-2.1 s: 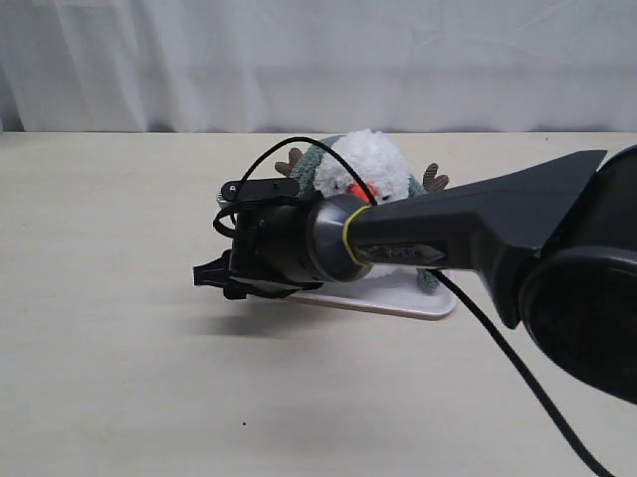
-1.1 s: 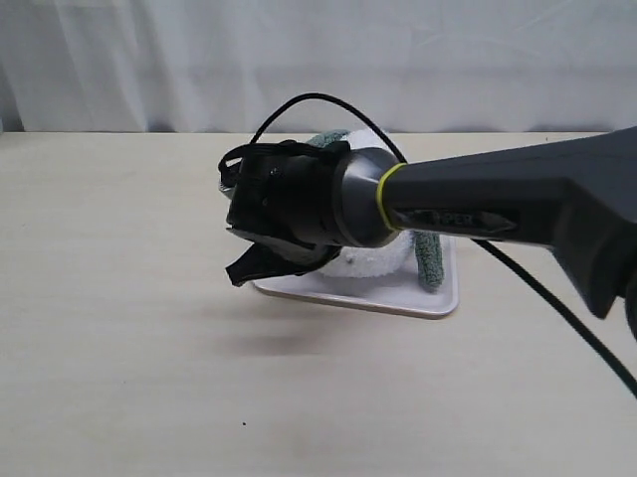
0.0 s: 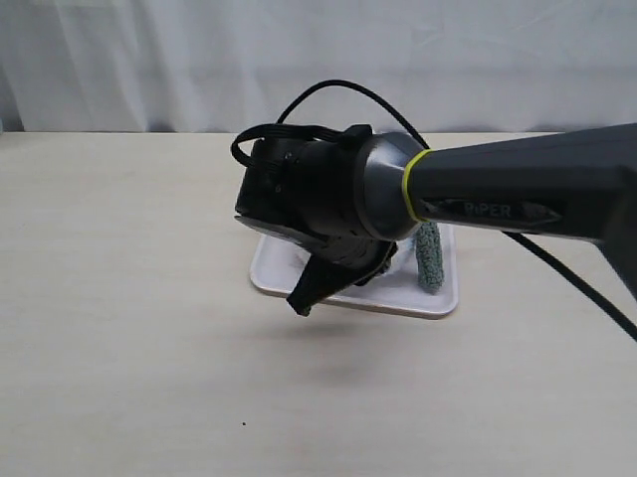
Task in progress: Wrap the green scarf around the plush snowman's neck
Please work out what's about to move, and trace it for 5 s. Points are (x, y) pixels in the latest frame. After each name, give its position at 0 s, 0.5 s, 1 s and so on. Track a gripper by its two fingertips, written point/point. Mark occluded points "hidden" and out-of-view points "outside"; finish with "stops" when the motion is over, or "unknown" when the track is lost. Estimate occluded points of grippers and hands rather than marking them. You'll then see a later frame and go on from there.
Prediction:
green scarf: (378, 218) (377, 221) (377, 225) (376, 227) (376, 228) (375, 230) (372, 233) (369, 235) stops
robot's right gripper: (378, 269)/(381, 265) (390, 295)/(393, 291) (348, 319)/(370, 279) (268, 168)/(274, 163) (317, 157)/(321, 156) (315, 190)/(318, 188) (308, 201)/(311, 200) (320, 150)/(323, 148) (311, 180)/(315, 178) (312, 166)/(315, 165) (332, 149)/(336, 148)

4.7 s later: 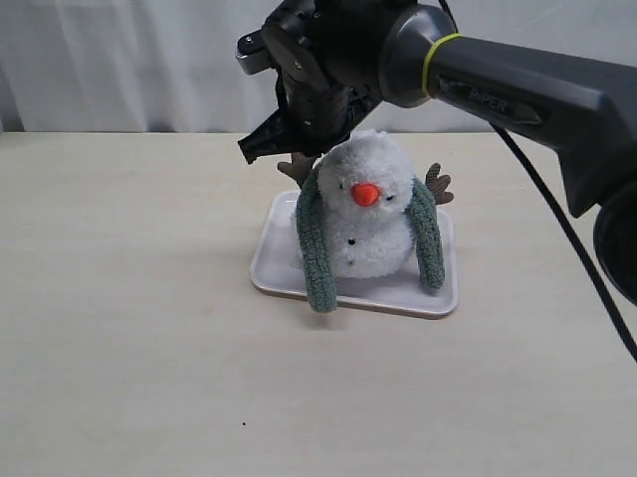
robot's right gripper: (317, 153)/(320, 152) (325, 162)/(328, 161) (323, 163)/(326, 162) (323, 94)/(327, 92) (407, 63)/(412, 62) outside outside stops

